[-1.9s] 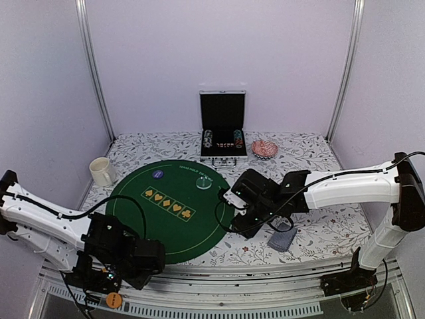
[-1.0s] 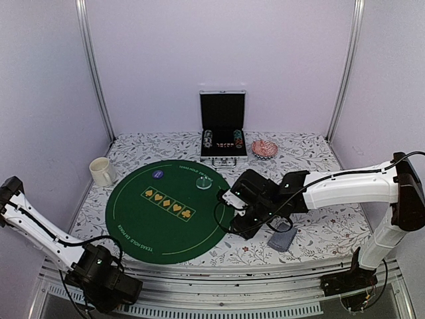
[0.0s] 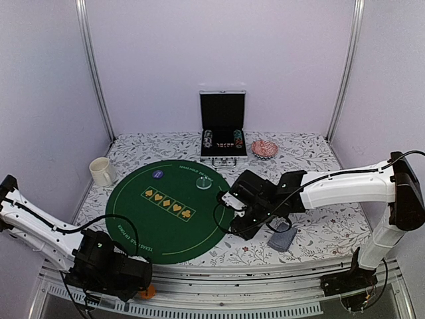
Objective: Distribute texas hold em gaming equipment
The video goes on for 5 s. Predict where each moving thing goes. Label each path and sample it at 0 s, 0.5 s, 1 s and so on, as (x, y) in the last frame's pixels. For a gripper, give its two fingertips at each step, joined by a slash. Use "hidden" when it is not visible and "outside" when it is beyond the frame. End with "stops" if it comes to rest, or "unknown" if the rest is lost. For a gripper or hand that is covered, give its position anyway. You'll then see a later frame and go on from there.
orange round blind button: (147, 291) (149, 291) (151, 290) (153, 290) (155, 290) (165, 286) (172, 279) (173, 277) stops
robot's left gripper: (127, 292)/(132, 296) (143, 289)/(148, 294) (135, 285)/(143, 290) (132, 287)/(140, 290) (146, 292)/(153, 294) (160, 293)/(166, 295) (165, 286)/(171, 289) (164, 283)/(169, 285) (171, 271)/(178, 280) (190, 244)/(188, 268) (174, 267)/(166, 286)
robot's right gripper: (233, 232)/(242, 222) (224, 236)/(233, 227) (196, 256)/(206, 249) (188, 260)/(198, 254) (179, 271)/(188, 268) (175, 283)/(183, 282) (174, 279)/(182, 278) (173, 272)/(182, 270) (188, 261)/(197, 260) (243, 227)/(251, 227) (252, 226)/(260, 225)

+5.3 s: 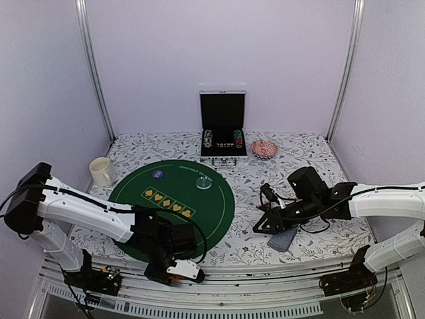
orange round blind button: (174, 276) (174, 276) (174, 276) (177, 273) (184, 248) (182, 225) (158, 218) (135, 211) (119, 207) stops
robot's left gripper: (173, 271)/(167, 285) (174, 270)/(170, 281) (173, 272)/(171, 279) (175, 266)/(175, 268) (176, 267)/(176, 267) (174, 199)/(174, 200) (120, 178)/(120, 178) (116, 196)/(116, 195) (117, 206)/(118, 206) (102, 208)/(115, 195) (108, 173)/(130, 167)
robot's right gripper: (254, 230)/(262, 229) (254, 231)/(262, 229) (254, 232)/(262, 230) (254, 233)/(262, 231) (254, 233)/(262, 231) (254, 230)/(262, 228) (253, 225)/(261, 223) (251, 223)/(259, 221) (249, 219)/(258, 218) (251, 209)/(263, 207) (261, 197)/(285, 193)

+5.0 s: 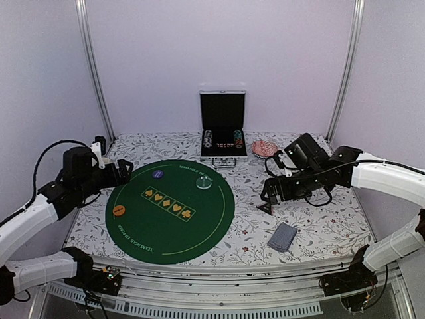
blue-backed card deck: (282, 237) (282, 237) (282, 237) (282, 237) (282, 237) (281, 238) (267, 240) (240, 243) (236, 246) stops
blue-backed playing card: (282, 237) (282, 237) (282, 237) (282, 237) (282, 237) (281, 237) (267, 239) (240, 242) (236, 245) stops
robot's left gripper: (110, 170)/(133, 166) (132, 157)/(156, 169) (139, 166)/(161, 181) (143, 169)/(164, 184) (145, 170)/(165, 185) (147, 171)/(167, 187) (148, 171)/(168, 187) (150, 173)/(168, 190) (188, 187)/(193, 218) (244, 224)/(231, 249) (246, 238)/(232, 262)
robot's right gripper: (262, 197)/(287, 193) (268, 195)/(294, 193) (276, 217)/(303, 218) (270, 232)/(296, 238) (271, 228)/(297, 235) (271, 234)/(296, 239) (251, 234)/(270, 234) (225, 244)/(240, 237) (226, 245)/(244, 230) (255, 219)/(274, 211) (258, 223)/(277, 216)

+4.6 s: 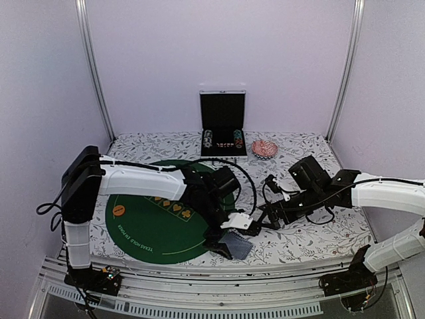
blue-backed card deck: (235, 245) (235, 245) (235, 245) (235, 245) (235, 247) (236, 245) (230, 232) (197, 210) (163, 191) stops
blue-backed playing card: (235, 245) (235, 245) (235, 245) (235, 245) (235, 246) (236, 245) (230, 232) (197, 209) (163, 190) (164, 191) (168, 192)
robot's left gripper: (245, 235)/(230, 259) (247, 237)/(233, 262) (248, 236)/(232, 262) (245, 235)/(232, 260) (242, 238)/(231, 261) (242, 240)/(234, 256) (234, 229)/(228, 244) (184, 190)/(187, 205) (157, 186)/(164, 202) (159, 187)/(165, 203) (159, 189)/(165, 204)
robot's right gripper: (258, 223)/(277, 215) (259, 224)/(277, 217) (260, 225)/(278, 218) (260, 226)/(279, 219) (260, 226)/(279, 219) (264, 219)/(283, 215) (274, 200)/(294, 201) (230, 177)/(245, 181) (176, 179)/(187, 182) (166, 191)/(176, 193) (172, 191)/(182, 191)

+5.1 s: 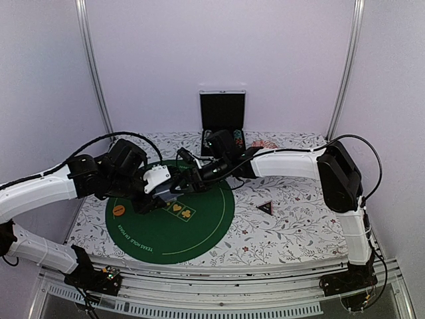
blue-backed playing card: (169, 192) (172, 191) (173, 190) (178, 181) (188, 163) (183, 162) (177, 176) (177, 176) (178, 177) (178, 177) hidden
robot's right gripper: (172, 191)/(182, 191) (176, 190)/(180, 190) (181, 191)/(182, 191) (187, 177)/(187, 177) (200, 162)/(201, 162) (190, 164)/(190, 165) (179, 178)/(180, 178) (178, 174)/(183, 177) (175, 152)/(194, 157) (172, 160)/(183, 160) (167, 183)/(176, 182)

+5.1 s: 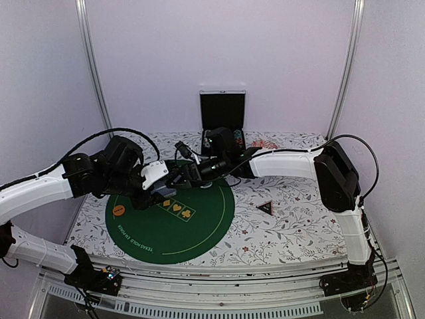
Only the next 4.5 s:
robot's right gripper: (167, 186)/(177, 185) (169, 185)/(177, 184) (173, 182)/(180, 180) (172, 178)/(173, 178) (174, 178)/(175, 178) (174, 179)/(178, 178) (165, 183)/(172, 183) (168, 184)/(176, 182) (172, 180)/(177, 179) (176, 177)/(176, 177)

